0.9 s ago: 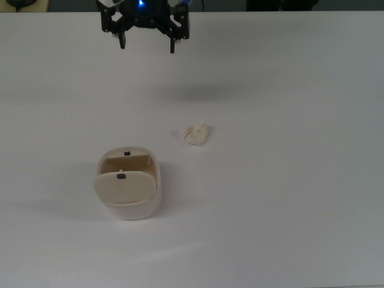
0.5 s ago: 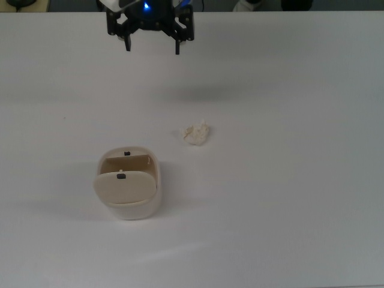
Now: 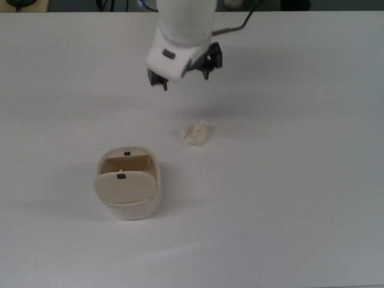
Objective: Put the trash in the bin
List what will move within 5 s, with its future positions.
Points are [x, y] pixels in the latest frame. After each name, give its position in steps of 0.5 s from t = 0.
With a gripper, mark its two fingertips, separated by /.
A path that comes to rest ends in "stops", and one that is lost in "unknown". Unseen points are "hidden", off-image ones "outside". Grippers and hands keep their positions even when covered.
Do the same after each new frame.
crumpled white paper: [196, 134] [196, 134] [196, 134] [196, 135] [187, 131] [158, 121] [138, 143] [126, 155] hidden hidden hidden
black two-finger gripper: [166, 90]/[206, 79] [184, 125]/[218, 113] [188, 133]/[213, 124] [196, 135]/[203, 132] [190, 130]/[198, 127] [161, 119]/[171, 118] [138, 141]/[153, 143] [118, 151]/[148, 156] [115, 125]/[162, 133] [121, 63]/[171, 72] [121, 21]/[173, 28]

